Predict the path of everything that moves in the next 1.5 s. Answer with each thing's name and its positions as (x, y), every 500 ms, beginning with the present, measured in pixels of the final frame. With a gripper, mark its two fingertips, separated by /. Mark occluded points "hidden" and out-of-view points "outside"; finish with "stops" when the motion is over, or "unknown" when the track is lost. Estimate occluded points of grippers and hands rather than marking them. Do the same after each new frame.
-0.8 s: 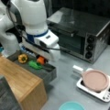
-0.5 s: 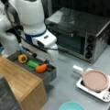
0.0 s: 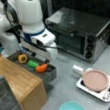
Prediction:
robot gripper: (34, 55)/(47, 62) (39, 45)/(47, 52) (48, 40)/(50, 48) (60, 38)/(55, 45)

